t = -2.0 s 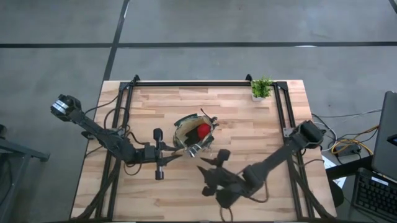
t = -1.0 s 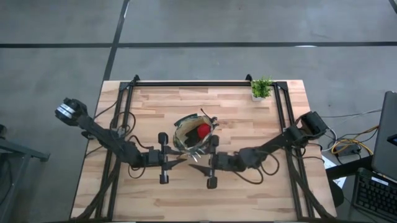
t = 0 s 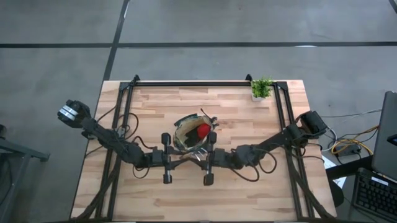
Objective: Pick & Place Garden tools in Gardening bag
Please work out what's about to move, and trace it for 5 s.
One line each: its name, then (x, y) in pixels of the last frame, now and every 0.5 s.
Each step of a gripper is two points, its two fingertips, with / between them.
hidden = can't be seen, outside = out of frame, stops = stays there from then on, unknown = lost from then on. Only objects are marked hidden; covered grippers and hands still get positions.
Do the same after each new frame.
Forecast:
beige and green gardening bag: (195, 133) (195, 133) (195, 133) (195, 133) (195, 132) (195, 132) (195, 132) (193, 138) (200, 155) (205, 161) (205, 161)
hand rake with wooden handle: (198, 154) (199, 157) (201, 164) (197, 166) (192, 158) (188, 150) (186, 150) hidden hidden hidden hidden
green pruning shears: hidden hidden hidden hidden hidden hidden hidden (185, 158) (186, 173) (187, 178) (186, 177)
robot's left gripper: (189, 154)/(190, 158) (188, 150)/(189, 156) (180, 144)/(181, 152) stops
robot's right gripper: (186, 157)/(187, 153) (189, 156)/(190, 152) (191, 164)/(192, 161) (189, 162)/(189, 159) (188, 150)/(189, 148) (188, 148)/(190, 144) (190, 149)/(193, 143) (187, 165)/(187, 159) (193, 156)/(195, 150) (198, 162)/(198, 156) (211, 183)/(211, 178)

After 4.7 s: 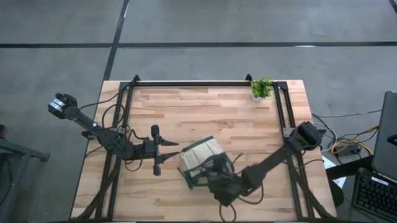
beige and green gardening bag: (205, 162) (205, 161) (205, 160) (205, 159) (201, 159) (199, 160) (199, 161) (201, 161) (205, 153) stops
green pruning shears: (187, 178) (186, 177) (186, 176) (185, 175) (183, 174) (190, 178) (196, 182) (199, 183) (199, 177) (193, 178) (191, 179)
robot's left gripper: (179, 144)/(180, 151) (179, 143)/(180, 150) (180, 143)/(181, 150) (180, 143)/(181, 150) (180, 143)/(181, 150) (180, 143)/(181, 150) (183, 147)/(183, 154) (189, 148)/(189, 155) (191, 149)/(191, 156) (195, 155)/(194, 162) (198, 149)/(198, 155)
robot's right gripper: (206, 175)/(205, 169) (213, 180)/(213, 175) (212, 172)/(212, 168) (209, 162)/(209, 160) (205, 161)/(205, 161) (203, 162)/(203, 162) (204, 162)/(204, 162) (205, 160)/(205, 160) (208, 154)/(208, 154) stops

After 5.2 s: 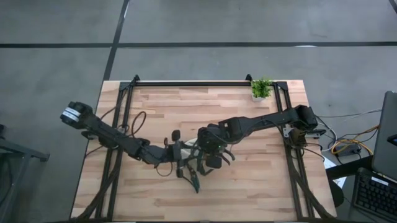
beige and green gardening bag: (205, 154) (203, 154) (200, 153) (201, 151) (203, 148) (205, 144) (205, 143) (206, 141) (206, 139) stops
robot's left gripper: (198, 148)/(199, 155) (197, 141)/(201, 152) (197, 142)/(202, 155) (193, 138)/(199, 151) (188, 129)/(195, 141) (186, 123)/(194, 134) (192, 120)/(199, 129) (191, 122)/(195, 127) (188, 121)/(193, 126) (186, 120)/(193, 130) (188, 120)/(194, 130)
robot's right gripper: (205, 152)/(205, 152) (202, 151)/(202, 151) (200, 151)/(200, 151) (201, 153)/(201, 153) (206, 153)/(206, 153) (206, 152)/(206, 152) (206, 154)/(206, 154) (209, 152)/(209, 152) (211, 143)/(211, 143) (213, 141)/(213, 141) (210, 141)/(210, 141)

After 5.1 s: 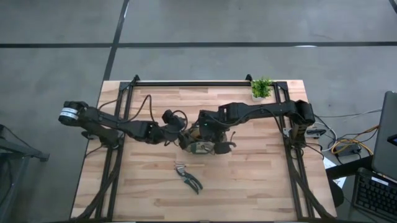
robot's left gripper: (186, 119)/(193, 130) (183, 113)/(191, 123) (179, 114)/(188, 123) (178, 111)/(187, 120) (179, 120)/(187, 131) (180, 148)/(182, 162) (186, 174)/(183, 187) (194, 182)/(191, 193) (195, 183)/(192, 191) (196, 184)/(195, 186) (194, 179)/(194, 181)
robot's right gripper: (209, 141)/(209, 141) (207, 140)/(207, 140) (204, 139)/(204, 137) (202, 139)/(201, 132) (198, 137)/(197, 130) (202, 161)/(200, 154) (208, 171)/(206, 166) (210, 171)/(209, 166) (210, 170)/(209, 165) (210, 169)/(209, 166) (215, 169)/(215, 166)

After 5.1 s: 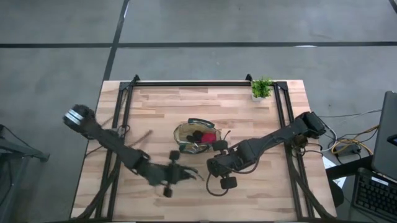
green pruning shears: (192, 173) (175, 150) (163, 130) (168, 124) (175, 126) (177, 126) stops
robot's left gripper: (190, 175)/(190, 178) (166, 146)/(166, 148) (162, 130)/(162, 132) (168, 121)/(168, 123) (178, 124)/(178, 126) (182, 125)/(182, 128) stops
robot's right gripper: (215, 169)/(215, 167) (212, 169)/(211, 167) (207, 166)/(207, 164) (206, 166)/(206, 164) (202, 165)/(201, 162) (196, 156)/(196, 154) (188, 138)/(188, 133) (183, 129)/(183, 120) (180, 128)/(180, 119) stops

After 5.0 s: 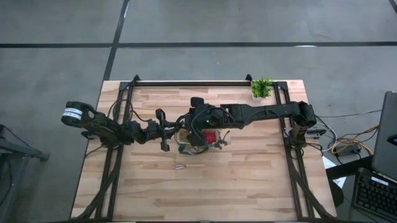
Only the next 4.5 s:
robot's left gripper: (181, 125)/(182, 127) (181, 125)/(181, 127) (181, 125)/(181, 127) (181, 125)/(181, 127) (180, 125)/(181, 127) (181, 126)/(181, 128) (178, 123)/(179, 130) (168, 121)/(168, 129) (164, 120)/(163, 129) (153, 124)/(150, 133)
robot's right gripper: (182, 125)/(182, 117) (184, 125)/(184, 121) (182, 126)/(182, 125) (179, 133)/(179, 127) (178, 130)/(178, 125) (179, 128)/(179, 127) (179, 128)/(179, 127) (178, 127)/(178, 126) (175, 127)/(175, 126) (172, 128)/(172, 127)

